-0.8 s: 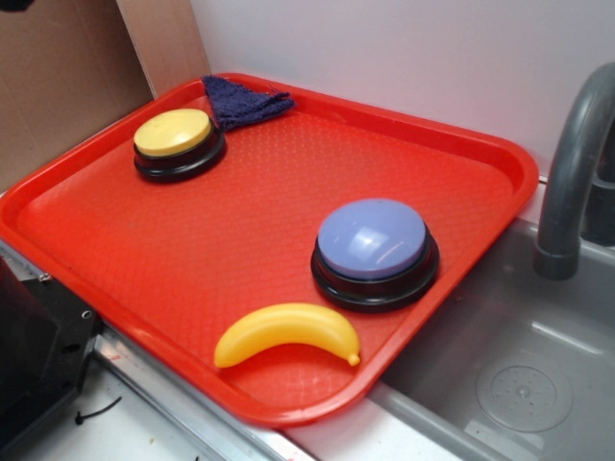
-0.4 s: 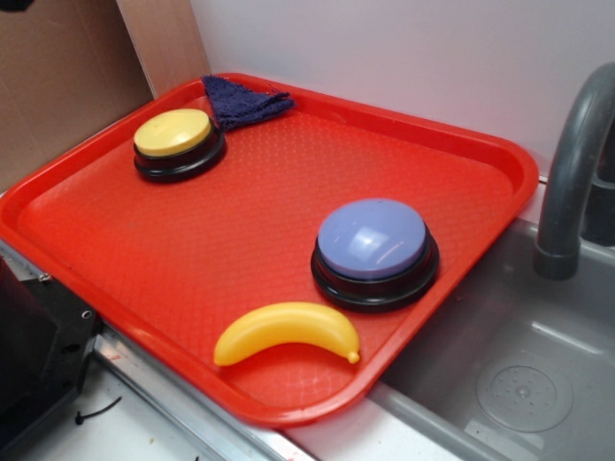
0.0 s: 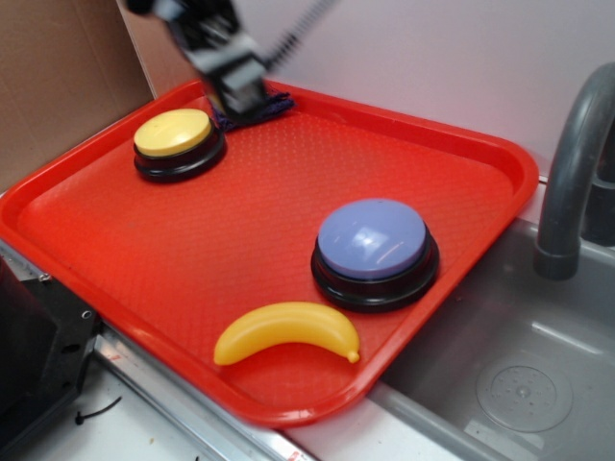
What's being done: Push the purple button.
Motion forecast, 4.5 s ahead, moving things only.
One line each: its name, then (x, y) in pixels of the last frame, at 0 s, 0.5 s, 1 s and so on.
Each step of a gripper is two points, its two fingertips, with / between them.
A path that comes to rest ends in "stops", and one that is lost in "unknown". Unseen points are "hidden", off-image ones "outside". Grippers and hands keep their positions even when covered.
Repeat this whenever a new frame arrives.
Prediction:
robot's right gripper: (203, 64)/(237, 103) (272, 95)/(300, 142) (371, 136)/(380, 193) (416, 181)/(421, 239) (414, 199)/(419, 254) (410, 213)/(415, 270) (422, 223)/(429, 278) (402, 204)/(409, 263) (376, 160)/(386, 221) (351, 131)/(361, 189)

